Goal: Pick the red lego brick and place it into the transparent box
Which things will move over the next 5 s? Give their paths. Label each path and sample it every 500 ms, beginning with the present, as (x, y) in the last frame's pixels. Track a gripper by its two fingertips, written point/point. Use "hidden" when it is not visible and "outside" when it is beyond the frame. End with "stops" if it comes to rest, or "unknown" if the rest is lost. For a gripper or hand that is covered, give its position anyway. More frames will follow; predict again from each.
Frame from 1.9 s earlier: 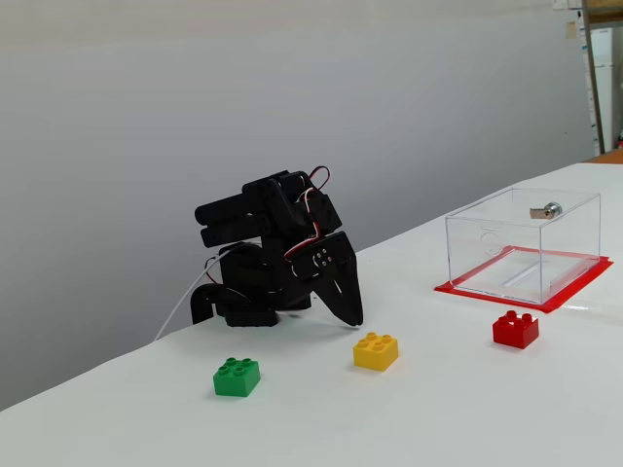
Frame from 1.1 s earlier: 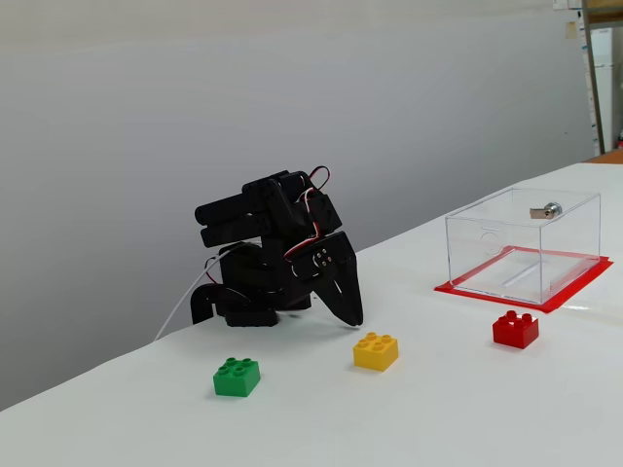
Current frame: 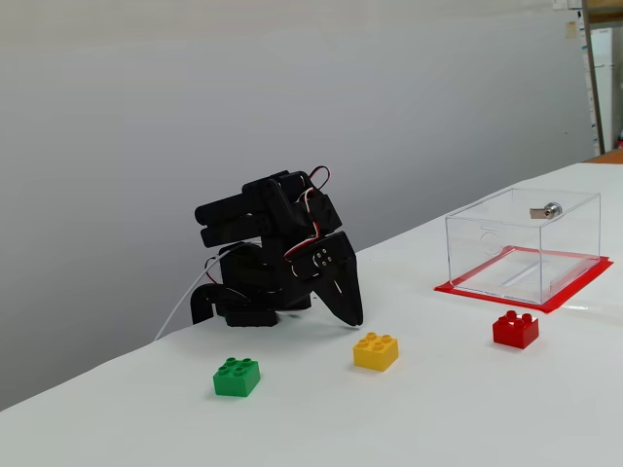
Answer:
gripper: (357, 320)/(357, 320) (358, 320)/(358, 320) (367, 311)/(367, 311) (400, 280)/(400, 280) (445, 238)/(445, 238) (479, 240)/(479, 240) (492, 249)/(492, 249) (499, 254)/(474, 279) (520, 261)/(489, 295) (524, 293)/(493, 326) (527, 312)/(497, 345)

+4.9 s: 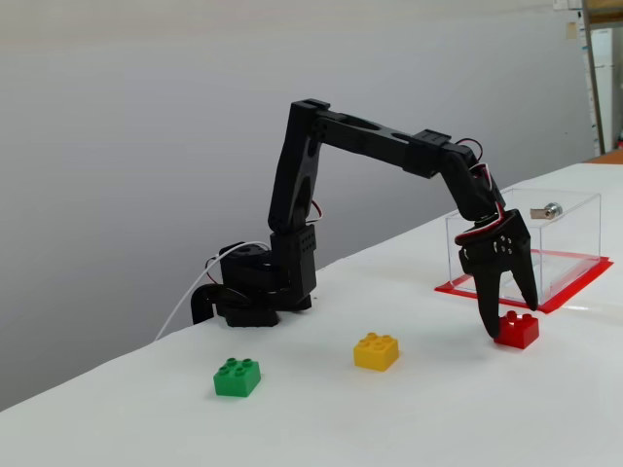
red lego brick: (516, 330) (516, 330) (521, 328) (526, 320) (530, 279) (514, 204) (508, 155) (503, 137) (503, 157) (517, 165) (543, 247)
gripper: (524, 310)/(493, 343) (525, 325)/(494, 357) (532, 325)/(503, 357) (533, 329)/(522, 341) (542, 282)/(532, 295) (528, 213)/(524, 221) (523, 163)/(522, 168) (508, 140)/(516, 142) (499, 158)/(509, 160) (511, 167)/(523, 169) (511, 167)/(531, 171)

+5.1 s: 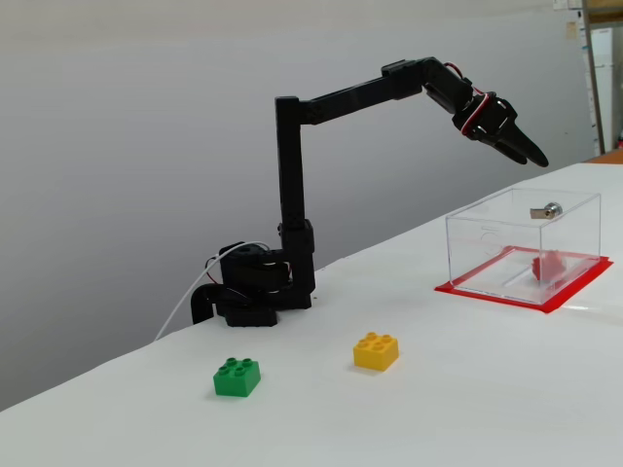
gripper: (511, 167)/(531, 171) (510, 169)/(511, 170) (513, 120)/(513, 120) (461, 100)/(461, 100) (411, 125)/(411, 125) (391, 189)/(391, 189) (383, 263)/(383, 263) (393, 306)/(393, 306) (370, 320)/(370, 320) (361, 321)/(361, 321) (359, 321)/(359, 321)

